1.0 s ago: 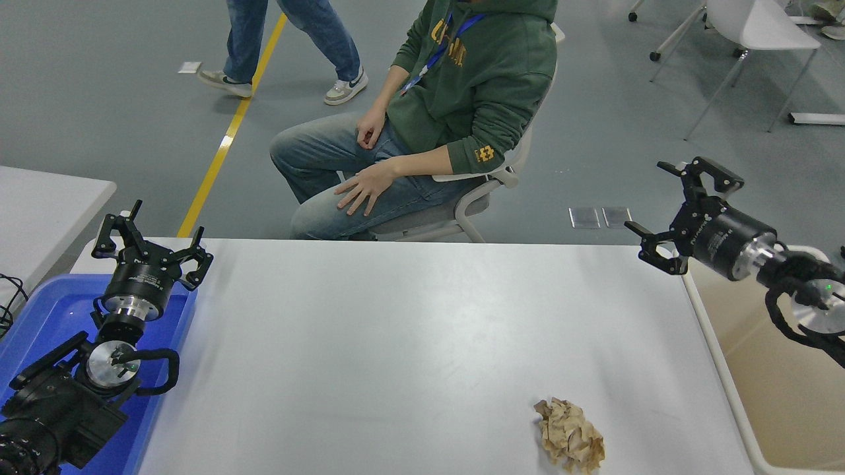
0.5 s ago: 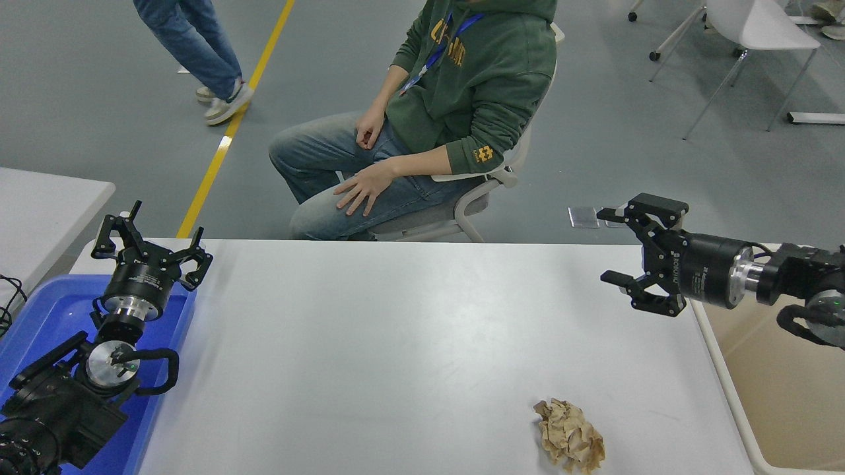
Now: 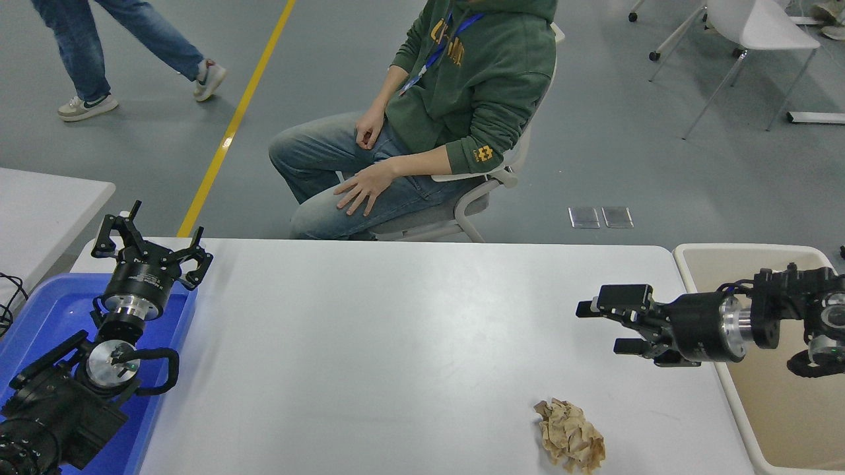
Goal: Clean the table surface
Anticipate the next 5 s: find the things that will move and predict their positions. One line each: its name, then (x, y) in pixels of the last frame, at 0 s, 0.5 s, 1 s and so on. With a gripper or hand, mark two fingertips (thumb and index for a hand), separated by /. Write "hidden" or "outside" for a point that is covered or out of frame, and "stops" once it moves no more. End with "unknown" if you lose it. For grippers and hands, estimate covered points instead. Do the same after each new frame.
crumpled brown paper: (570, 435) (570, 435) (570, 435) (570, 435) (576, 438) (572, 439) (563, 396) (578, 324) (629, 255) (725, 211) (804, 231)
left hand: (374, 141)/(367, 148) (374, 141)/(367, 148) (374, 141)/(367, 148) (374, 141)/(367, 148) (374, 141)/(367, 148) (374, 141)/(367, 148) (373, 141)/(367, 148) (372, 141)/(365, 148) (355, 136)/(345, 140) (294, 122)/(273, 119) (301, 148)/(285, 151)
right hand: (335, 191)/(337, 206) (335, 191)/(337, 206) (335, 191)/(337, 206) (335, 191)/(337, 206) (335, 191)/(337, 206) (335, 191)/(337, 206) (335, 191)/(337, 206) (335, 191)/(337, 206) (328, 190)/(329, 203) (294, 182)/(291, 193) (294, 182)/(290, 195)
robot's right gripper: (575, 298)/(605, 334) (537, 390)/(580, 402) (523, 411)/(568, 403) (535, 425)/(581, 411) (544, 445)/(589, 431) (556, 442)/(556, 442) (548, 403)/(548, 403) (553, 334)/(553, 334) (610, 248)/(610, 248) (714, 193)/(714, 193) (800, 216)/(800, 216)

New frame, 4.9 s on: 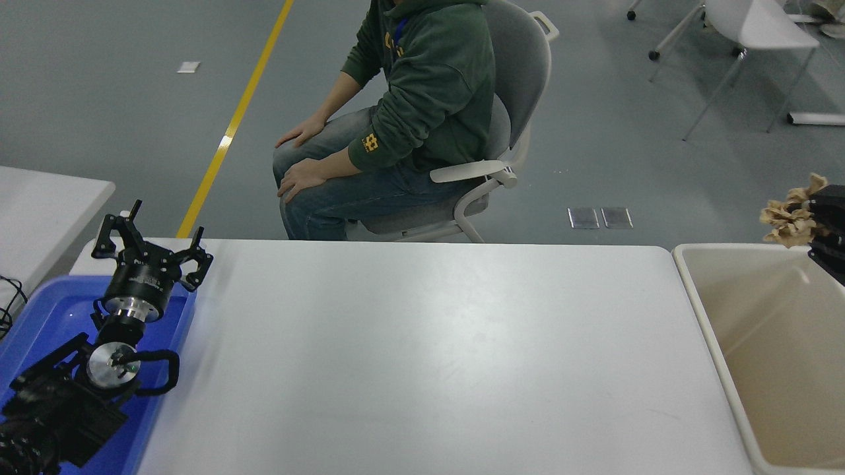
crumpled brown paper: (796, 214) (837, 301) (828, 338) (808, 347) (790, 325) (757, 323) hidden hidden hidden hidden hidden
left hand: (294, 144)/(276, 146) (330, 163)/(320, 171) (376, 166)/(366, 171) (401, 161)/(390, 164) (393, 158)/(382, 158) (359, 156)/(351, 156) (366, 167)/(358, 167) (440, 198)/(431, 201) (465, 219)/(453, 223) (500, 238)/(487, 241) (515, 241)/(498, 244)
right hand: (283, 182)/(279, 194) (340, 183)/(335, 199) (393, 177)/(388, 191) (423, 168)/(418, 183) (417, 166)/(412, 181) (382, 174)/(377, 190) (394, 186)/(389, 203) (474, 218)/(469, 230) (532, 218)/(522, 232) (610, 206)/(599, 228) (604, 217)/(595, 239)
robot's right gripper: (786, 204)/(786, 204) (834, 275)/(834, 275) (834, 333)/(834, 333) (824, 341)/(824, 341) (795, 295)/(796, 342) (789, 289)/(790, 336) (798, 297)/(796, 345) (803, 263)/(765, 303) (740, 219)/(686, 250) (699, 215)/(647, 245) (660, 207)/(617, 242)

